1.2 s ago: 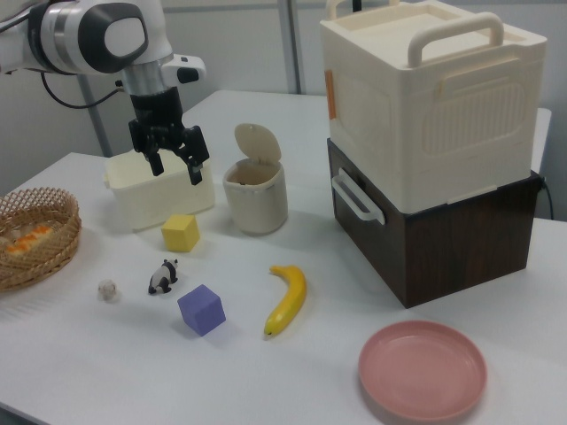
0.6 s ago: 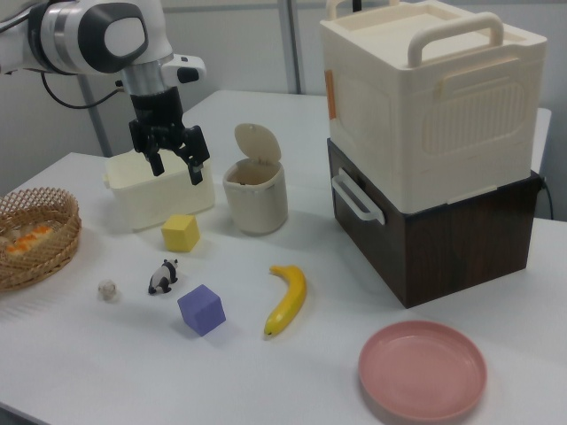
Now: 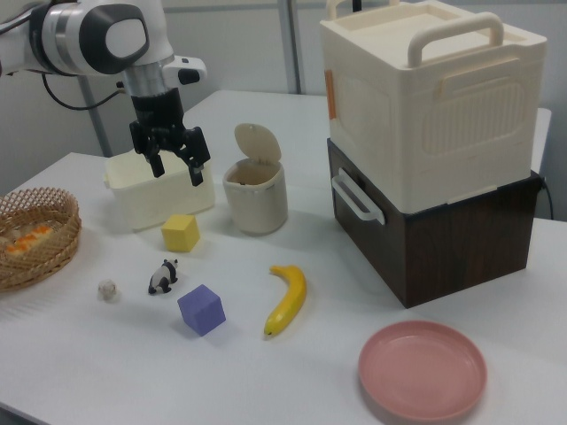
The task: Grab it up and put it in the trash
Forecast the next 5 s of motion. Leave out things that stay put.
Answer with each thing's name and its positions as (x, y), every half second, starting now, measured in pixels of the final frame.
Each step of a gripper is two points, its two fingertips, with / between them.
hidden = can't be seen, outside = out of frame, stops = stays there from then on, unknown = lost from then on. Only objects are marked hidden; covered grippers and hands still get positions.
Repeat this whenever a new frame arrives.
crumpled white paper ball: (108, 290) (108, 290) (108, 290) (108, 290) (108, 290) (108, 288) (108, 286) (124, 264) (172, 200) (219, 136) hidden
black robot gripper: (159, 175)/(197, 184) (139, 206)/(179, 212) (118, 236)/(161, 239) (97, 267)/(141, 268) (69, 299)/(104, 299) (81, 294)/(109, 294) (94, 288)/(114, 288) (118, 262)/(132, 264) (166, 197)/(179, 200) (214, 133)/(225, 136) (210, 129)/(235, 135)

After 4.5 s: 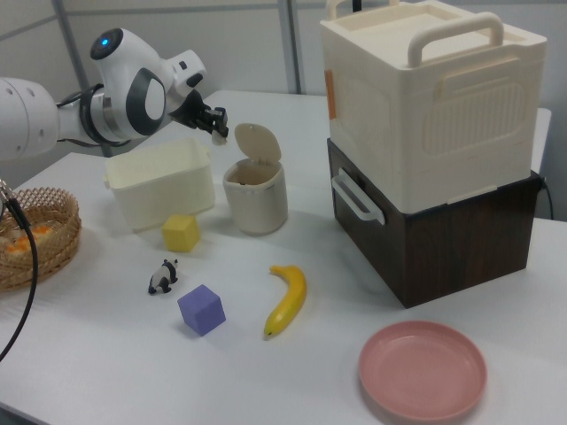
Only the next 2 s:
black robot gripper: (214, 133)/(225, 136) (210, 129)/(235, 135) (200, 134)/(233, 142) (182, 150)/(215, 159) (164, 167)/(197, 176)

